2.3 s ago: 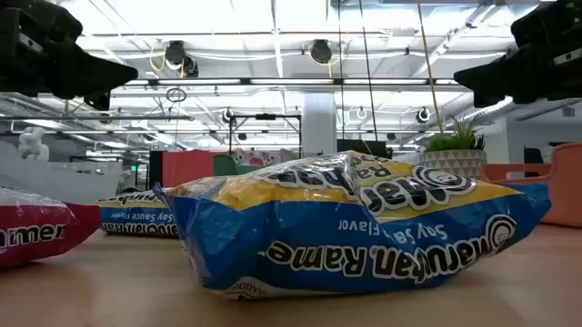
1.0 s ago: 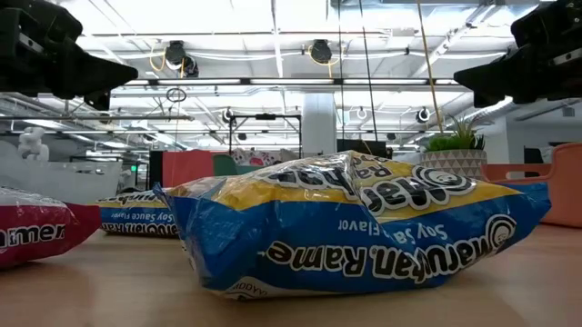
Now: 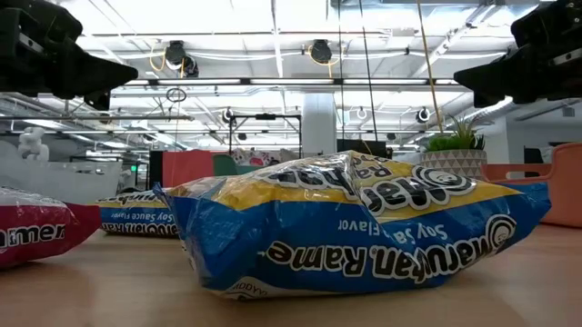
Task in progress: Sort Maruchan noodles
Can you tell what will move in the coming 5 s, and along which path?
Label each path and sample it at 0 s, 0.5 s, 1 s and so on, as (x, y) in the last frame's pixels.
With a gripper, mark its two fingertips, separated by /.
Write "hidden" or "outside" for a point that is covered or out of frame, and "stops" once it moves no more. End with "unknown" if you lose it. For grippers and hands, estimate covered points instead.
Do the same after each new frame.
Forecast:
robot's right gripper: (459, 85)/(459, 85) (459, 85)/(459, 85) (459, 85)/(459, 85) (459, 85)/(459, 85) (459, 85)/(459, 85) (459, 85)/(459, 85) (451, 71)/(451, 71) (435, 49)/(435, 49) (397, 36)/(397, 36) (382, 47)/(382, 47) (386, 86)/(386, 86)

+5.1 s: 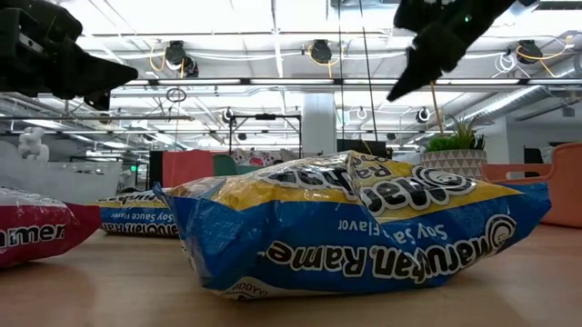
red ramen packet: hidden hidden hidden hidden hidden hidden (386, 180) (386, 166) (375, 127) (351, 77) (321, 23)
robot's left gripper: (137, 74)/(136, 74) (137, 70)/(136, 70) (137, 72)/(136, 71) (137, 71)/(136, 71) (137, 71)/(136, 71) (137, 71)/(136, 71) (137, 72)/(136, 71) (131, 69)/(130, 69) (139, 53)/(138, 52) (161, 67)/(157, 56) (198, 36)/(192, 20)
robot's right gripper: (390, 97)/(390, 97) (410, 144)/(409, 143) (427, 178)/(423, 170) (426, 195)/(421, 186) (424, 200)/(421, 190) (416, 195)/(416, 193) (402, 168)/(402, 168) (391, 125)/(391, 125) (380, 85)/(380, 85) (361, 28)/(361, 28) outside

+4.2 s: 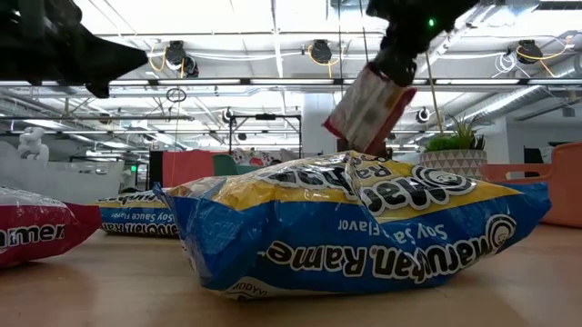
red ramen packet: (369, 109) (339, 56) (317, 15) (309, 22) (298, 23) (295, 23) (292, 25) (263, 30) (228, 35) (193, 40) (163, 65)
robot's left gripper: (149, 59)/(147, 55) (172, 55)/(164, 38) (211, 26)/(206, 9) outside (255, 7)/outside (275, 31)/(277, 13) (278, 22)/(275, 11) (277, 25)/(275, 17) (254, 27)/(249, 21) (189, 37)/(184, 34) (153, 67)/(147, 68)
robot's right gripper: (375, 64)/(375, 64) (359, 8)/(359, 8) outside outside outside outside outside outside outside outside outside

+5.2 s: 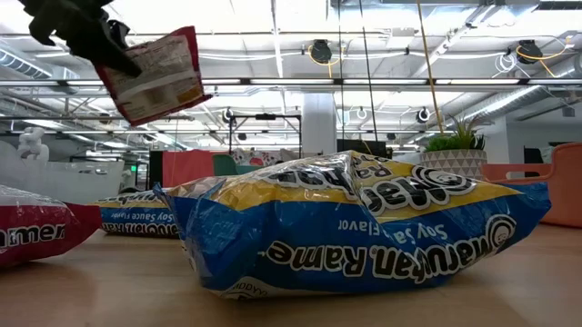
red ramen packet: (153, 76) (139, 72) (94, 80) (77, 105) (72, 120) (65, 128) (78, 123) (114, 112) (108, 119) (109, 104) (81, 114)
robot's left gripper: (146, 75)/(140, 76) (135, 66)/(131, 65) (89, 74)/(80, 73) (77, 95)/(65, 95) (83, 113)/(69, 114) (64, 113)/(49, 114) (84, 107)/(67, 107) (115, 95)/(99, 94) (105, 107)/(91, 106) (111, 86)/(97, 83) (80, 103)/(65, 100)

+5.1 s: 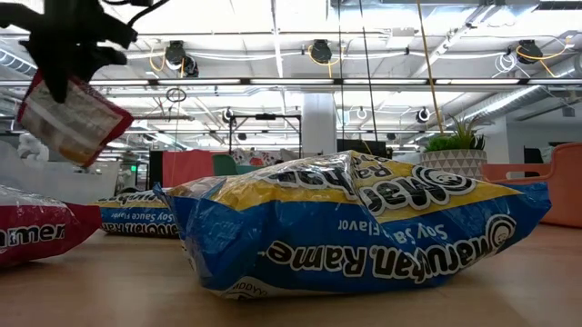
red ramen packet: (74, 118) (66, 126) (76, 132) (73, 135) (62, 154) (55, 165) (56, 165) (59, 165) stops
robot's left gripper: (72, 105)/(57, 103) (59, 117)/(45, 117) (74, 123)/(62, 124) (77, 123)/(61, 124) (85, 122)/(64, 125) (90, 92)/(82, 94) (142, 45)/(133, 31) (108, 4)/outside outside outside outside
robot's right gripper: outside outside outside outside outside outside outside outside outside outside/(137, 16) (129, 153)/(150, 162)

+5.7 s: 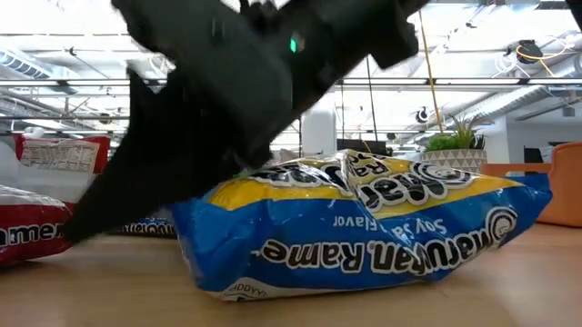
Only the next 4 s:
red ramen packet: (33, 227) (27, 190) (22, 153) (114, 78) hidden hidden hidden hidden hidden
blue and yellow ramen packet: (347, 224) (358, 225) (368, 227) stops
robot's left gripper: outside outside outside (88, 2)/outside outside outside outside outside outside
robot's right gripper: (106, 206)/(130, 208) (70, 233)/(94, 230) (81, 195)/(82, 195) outside outside outside outside outside outside

